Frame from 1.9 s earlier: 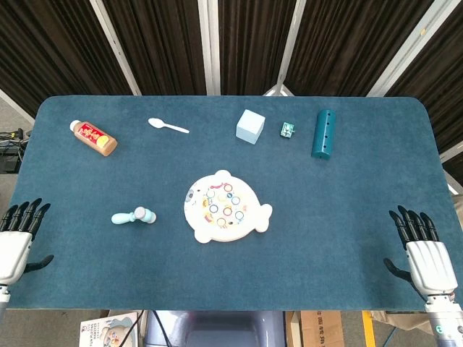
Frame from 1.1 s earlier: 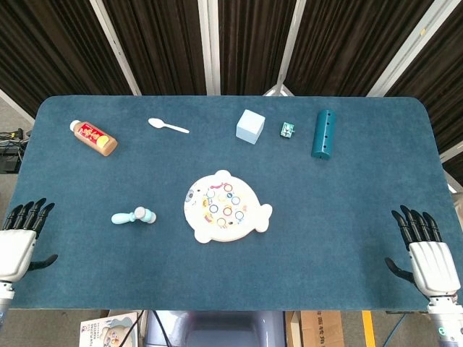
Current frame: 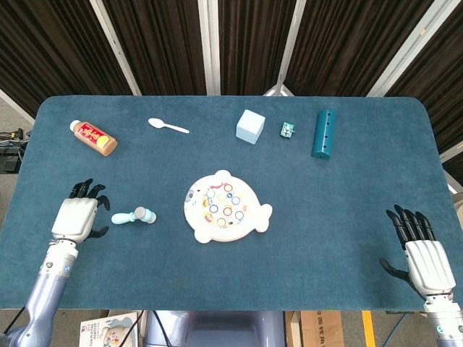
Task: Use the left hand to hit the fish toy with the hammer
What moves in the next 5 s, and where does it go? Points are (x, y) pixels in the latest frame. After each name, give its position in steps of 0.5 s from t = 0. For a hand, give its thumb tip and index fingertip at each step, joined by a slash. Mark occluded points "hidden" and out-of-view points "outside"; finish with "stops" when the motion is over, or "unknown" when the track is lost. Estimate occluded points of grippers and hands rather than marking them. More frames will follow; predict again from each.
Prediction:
light blue toy hammer: (135, 216) (135, 216) (135, 216) (135, 216) (135, 216) (136, 216) (137, 213) (142, 210) (157, 199) (180, 187) (198, 185)
left hand: (108, 228)/(109, 209) (122, 221)/(124, 208) (130, 222)/(131, 208) (137, 222)/(138, 207) (139, 221)/(140, 207) (140, 220)/(140, 206) (141, 218)/(142, 204) (145, 215)/(146, 201) (159, 205)/(160, 190) (183, 193)/(184, 177) (200, 190)/(203, 175)

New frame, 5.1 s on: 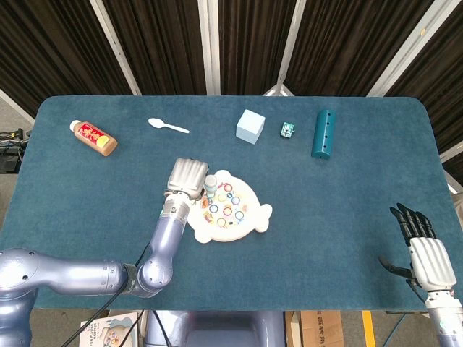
light blue toy hammer: (201, 185) (195, 186) (195, 187) (207, 187) (210, 191) (210, 191) (212, 191) (189, 189) (146, 198) (132, 210) (135, 213)
left hand: (203, 190)/(206, 175) (197, 192)/(200, 177) (197, 194)/(200, 179) (209, 193)/(213, 177) (213, 197)/(216, 182) (213, 198)/(216, 182) (215, 198)/(218, 182) (192, 196)/(195, 180) (149, 204)/(151, 188) (135, 216)/(138, 200) (138, 220)/(142, 204)

